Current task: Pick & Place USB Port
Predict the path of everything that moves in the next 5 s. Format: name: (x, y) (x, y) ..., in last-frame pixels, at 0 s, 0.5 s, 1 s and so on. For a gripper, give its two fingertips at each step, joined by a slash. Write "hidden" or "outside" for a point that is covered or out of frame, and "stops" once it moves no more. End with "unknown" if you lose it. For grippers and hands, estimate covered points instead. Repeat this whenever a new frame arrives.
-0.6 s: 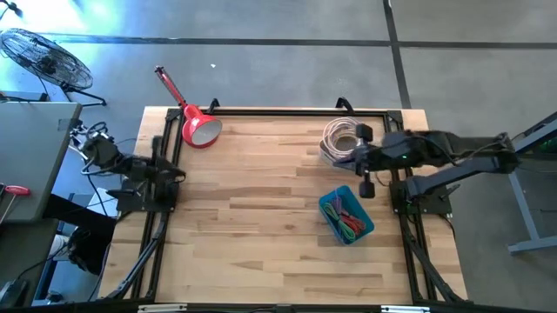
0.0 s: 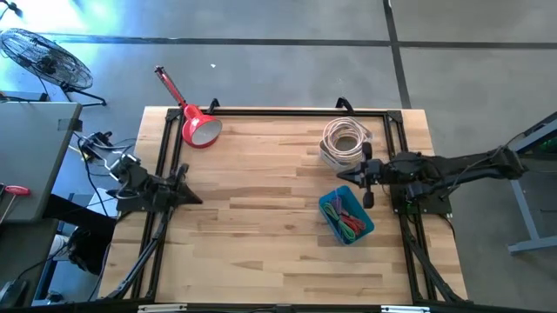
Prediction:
robot's left gripper: (202, 202)/(202, 202) (207, 218)/(207, 218) (208, 223)/(208, 223) (208, 223)/(208, 223) (210, 220)/(210, 220) (212, 215)/(212, 215) (216, 206)/(216, 206) (221, 196)/(221, 196) (222, 194)/(222, 194) (223, 190)/(223, 190) (223, 189)/(223, 189)

